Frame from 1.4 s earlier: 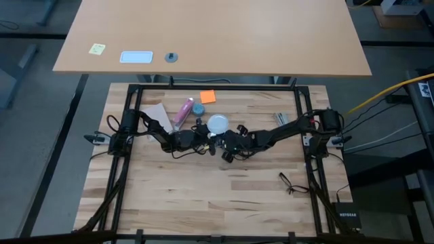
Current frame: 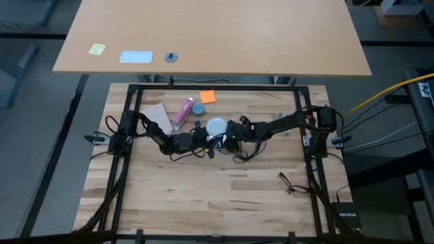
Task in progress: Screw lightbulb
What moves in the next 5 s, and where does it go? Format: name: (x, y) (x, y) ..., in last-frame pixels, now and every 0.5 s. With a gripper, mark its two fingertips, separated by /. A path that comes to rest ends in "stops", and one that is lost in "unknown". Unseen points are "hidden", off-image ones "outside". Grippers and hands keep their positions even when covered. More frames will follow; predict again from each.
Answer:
robot's left gripper: (221, 132)/(223, 138) (221, 133)/(223, 138) (221, 133)/(224, 138) (221, 133)/(224, 138) (219, 126)/(223, 132) (219, 125)/(224, 131) (219, 125)/(224, 132) (219, 123)/(224, 129) (220, 127)/(224, 132) stops
robot's right gripper: (226, 140)/(229, 136) (228, 139)/(230, 136) (228, 130)/(229, 129) (229, 130)/(230, 128) (229, 131)/(230, 129) (229, 131)/(230, 129) (229, 131)/(230, 129) (230, 129)/(231, 127) (231, 130)/(232, 128) (234, 131)/(235, 129) (238, 126)/(239, 124)

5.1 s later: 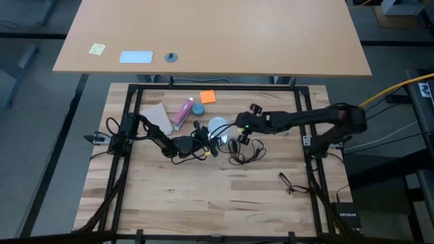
black power cord: (244, 152) (244, 152) (244, 152) (244, 152) (244, 152) (244, 153) (239, 159) (232, 167) (228, 174) (231, 174) (236, 172)
robot's right gripper: (240, 124)/(241, 122) (265, 106)/(266, 103) (256, 125)/(256, 123) (258, 117)/(260, 116) (243, 124)/(244, 122) (229, 134)/(230, 133) (224, 138)/(225, 136) (222, 148)/(223, 146) (223, 141)/(224, 139) (232, 127)/(233, 126) (237, 128)/(238, 126)

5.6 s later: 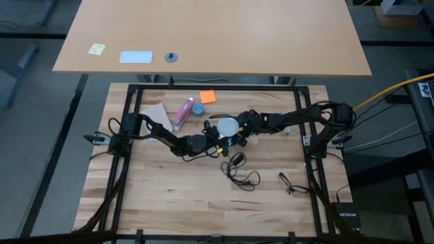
white lamp socket base: (227, 138) (226, 139) (224, 142) (223, 143) (222, 145) stops
robot's right gripper: (237, 131)/(238, 129) (236, 138)/(237, 136) (235, 140)/(237, 138) (235, 129)/(236, 127) (235, 137)/(237, 135) (233, 136)/(234, 134) (231, 131)/(233, 130) (231, 137)/(232, 136) (230, 140)/(231, 138) (230, 142)/(231, 140) (232, 129)/(233, 128)

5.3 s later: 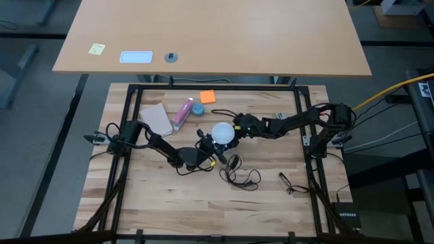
black power cord: (239, 173) (234, 172) (234, 172) (234, 172) (235, 173) (234, 173) (230, 173) (226, 174) (220, 175) stops
robot's right gripper: (228, 130)/(229, 129) (226, 141)/(227, 140) (229, 135)/(230, 133) (241, 125)/(242, 123) (241, 129)/(241, 127) (237, 134)/(238, 132) (234, 137)/(235, 135) (233, 144)/(234, 142) (232, 144)/(233, 142) (232, 132)/(233, 130) (230, 142)/(231, 140)

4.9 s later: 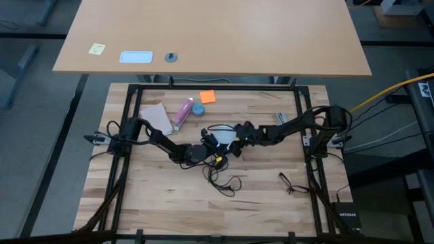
white globe lightbulb: (224, 135) (227, 133) (227, 132) (223, 137) (221, 134) (220, 132) (222, 126) stops
white lamp socket base: (222, 146) (222, 147) (222, 147) (220, 148) (220, 147) (221, 146) (227, 144) (229, 143) (227, 140) (226, 137) (225, 135)
black power cord: (220, 176) (218, 178) (216, 178) (216, 179) (216, 179) (216, 179) (217, 176) (218, 175) (216, 169) (215, 164) (215, 164)
robot's left gripper: (227, 134)/(231, 140) (226, 133)/(231, 138) (226, 132)/(230, 138) (226, 137)/(230, 143) (223, 133)/(227, 138) (222, 132)/(227, 136) (228, 129)/(232, 132) (231, 127)/(234, 131) stops
robot's right gripper: (230, 141)/(231, 139) (229, 146)/(230, 144) (229, 146)/(230, 145) (230, 139)/(231, 138) (239, 126)/(240, 125) (249, 126)/(250, 124) (243, 129)/(244, 127) (233, 138)/(234, 136) (235, 141)/(236, 139) (235, 141)/(236, 139) (238, 133)/(240, 132)

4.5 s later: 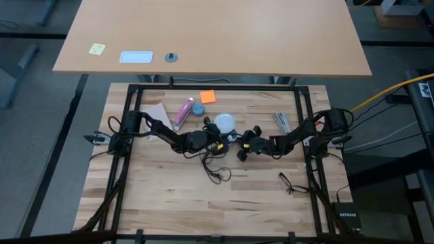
white globe lightbulb: (224, 124) (225, 124) (221, 119) (226, 123) (226, 123) (226, 122) (226, 122) (229, 125) (232, 125) stops
black power cord: (215, 164) (215, 164) (215, 164) (215, 164) (215, 164) (215, 164) (215, 164) (215, 166) (210, 167) (194, 161) (190, 158)
robot's right gripper: (235, 141)/(236, 139) (238, 133)/(239, 131) (239, 135)/(240, 133) (240, 135)/(241, 133) (240, 135)/(241, 133) (239, 135)/(240, 133) (239, 126)/(241, 124) (234, 131)/(235, 129) (230, 136)/(231, 135) stops

